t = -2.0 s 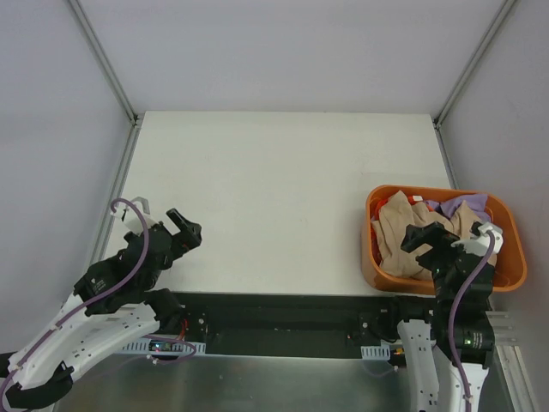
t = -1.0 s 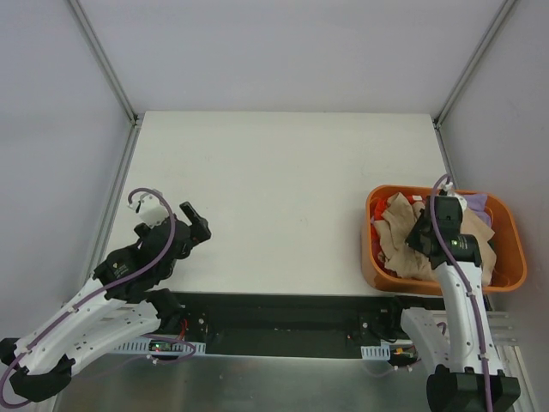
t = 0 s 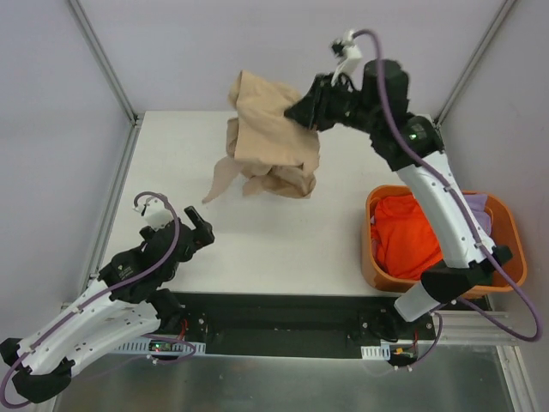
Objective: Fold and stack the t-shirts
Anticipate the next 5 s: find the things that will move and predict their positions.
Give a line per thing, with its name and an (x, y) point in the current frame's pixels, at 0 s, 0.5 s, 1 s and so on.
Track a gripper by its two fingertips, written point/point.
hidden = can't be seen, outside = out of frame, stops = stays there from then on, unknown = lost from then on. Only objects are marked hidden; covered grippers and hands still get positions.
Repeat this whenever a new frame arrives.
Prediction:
tan t-shirt: (269, 137) (250, 202) (250, 203) (250, 203) (250, 203) (254, 200) (260, 197) (258, 197) (252, 177) (246, 121) (255, 166)
robot's left gripper: (179, 236)/(209, 224) (181, 244)/(209, 229) (181, 236)/(203, 217) (182, 235)/(200, 220) (194, 222)/(195, 222) (192, 227)/(193, 227) (183, 209)/(183, 208) (115, 141)/(115, 140) (128, 121)/(129, 121) (82, 47)/(83, 46) (128, 232)/(150, 208)
robot's right gripper: (288, 112)/(293, 110) (314, 184)/(343, 178) (245, 238)/(268, 221) (224, 217)/(242, 193) (233, 215)/(245, 195) (256, 195)/(256, 195) (318, 167)/(318, 167) (379, 128)/(379, 128) (386, 116)/(386, 116) (385, 52)/(385, 52) (352, 204)/(372, 203)

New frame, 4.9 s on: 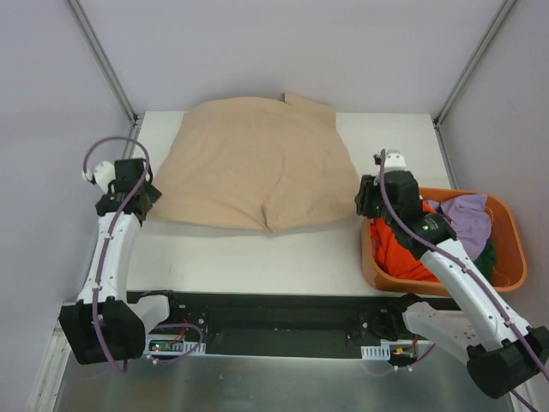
tan t-shirt: (256, 165) (252, 174) (252, 175) (252, 175) (254, 176) (255, 178) (256, 179) (256, 180) (257, 186) (258, 189) (258, 192)
robot's left gripper: (127, 217)/(145, 197) (138, 217)/(159, 191) (163, 225)/(185, 205) (161, 232)/(183, 214) (157, 236)/(180, 218) (156, 235)/(179, 217) stops
robot's right gripper: (356, 197)/(368, 197) (318, 198)/(347, 189) (249, 210)/(274, 196) (266, 212)/(280, 207) (289, 224)/(289, 224) (281, 234)/(287, 233) (263, 210)/(277, 208) (279, 221)/(280, 221) (287, 265)/(290, 265) (267, 242)/(298, 237) (264, 232)/(284, 227)

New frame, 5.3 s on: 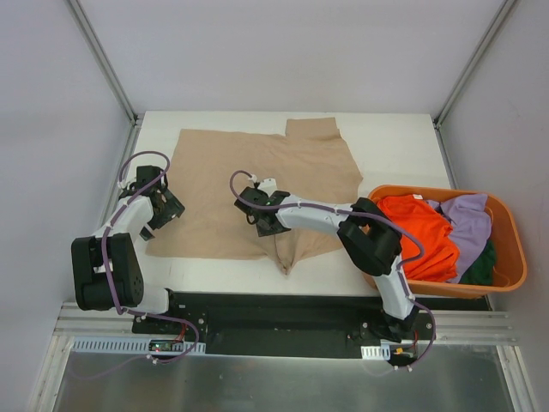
robot's left gripper: (153, 234)/(177, 215) (153, 234)/(176, 215) (154, 236)/(177, 217) (154, 236)/(177, 217) (154, 236)/(177, 217) (155, 240)/(177, 220) (157, 265)/(173, 238) (164, 275)/(175, 256) (173, 257)/(174, 257) (164, 235)/(164, 235) (154, 216)/(155, 215)
robot's right gripper: (270, 230)/(283, 227) (280, 227)/(284, 227) (286, 227)/(291, 226) (284, 228)/(289, 228) (289, 226)/(289, 226) (323, 232)/(323, 232) (323, 240)/(323, 240) (324, 241)/(324, 241) (323, 241)/(323, 241) (326, 232)/(326, 232) (335, 211)/(335, 211)

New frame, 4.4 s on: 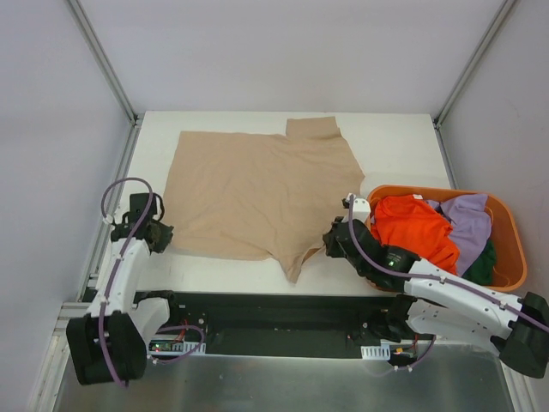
tan t-shirt: (260, 194) (258, 186) (257, 178) (246, 180) (251, 192) (252, 209) (249, 215) (247, 209) (245, 212) stops
robot's left gripper: (166, 240)/(167, 240) (156, 219)/(156, 218) (137, 184)/(138, 184) (63, 126)/(63, 125) (11, 92)/(12, 92) (152, 110)/(152, 110) (181, 143)/(182, 143) (178, 149)/(178, 148) (170, 154)/(171, 153) (164, 161)/(165, 161) (147, 184)/(172, 170)
robot's right gripper: (325, 236)/(325, 236) (332, 213)/(332, 213) (344, 180)/(344, 180) (401, 105)/(401, 105) (507, 39)/(507, 39) (350, 72)/(350, 72) (320, 125)/(320, 125) (322, 143)/(322, 143) (325, 158)/(325, 158) (328, 174)/(328, 174) (318, 202)/(337, 198)

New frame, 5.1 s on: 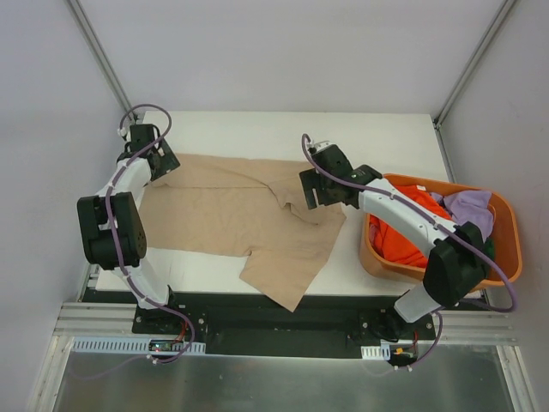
tan t-shirt: (245, 215) (245, 215) (245, 215) (245, 215) (245, 215) (245, 217) (245, 219) (244, 220) (244, 218) (244, 211) (244, 200)
robot's left gripper: (147, 181)/(172, 166) (164, 180)/(187, 166) (160, 185)/(182, 170) (160, 185)/(182, 171) (160, 185)/(182, 171) (159, 185)/(182, 171) (159, 185)/(181, 171) (159, 186)/(180, 170) (158, 187)/(178, 169) (158, 186)/(177, 169) (153, 185)/(173, 167)
robot's right gripper: (311, 201)/(336, 194) (259, 211)/(270, 196) (276, 208)/(284, 200) (282, 204)/(287, 200) (286, 202)/(286, 202) (271, 206)/(272, 205) (263, 212)/(287, 203) (281, 204)/(308, 201) (278, 213)/(304, 213) (280, 191)/(304, 195) (280, 181)/(304, 183)

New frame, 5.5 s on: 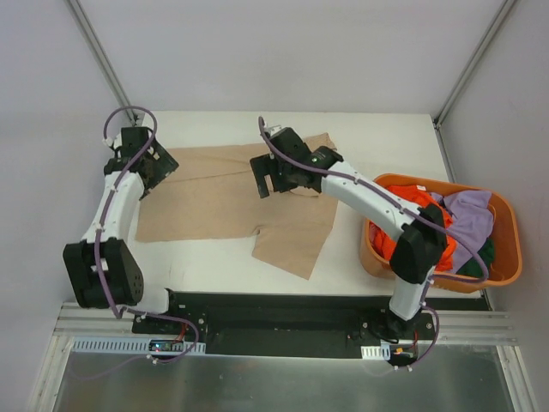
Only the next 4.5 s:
robot's left gripper: (148, 190)/(172, 169) (151, 242)/(172, 217) (147, 265)/(162, 240) (150, 260)/(163, 238) (147, 253)/(159, 231) (150, 240)/(156, 230) (156, 233)/(157, 232) stops
robot's right gripper: (263, 191)/(290, 181) (287, 239)/(313, 225) (297, 254)/(321, 238) (293, 272)/(314, 252) (290, 270)/(310, 249) (292, 274)/(312, 253) (294, 285)/(312, 262) (290, 287)/(303, 267) (298, 277)/(303, 270) (300, 286)/(300, 286)

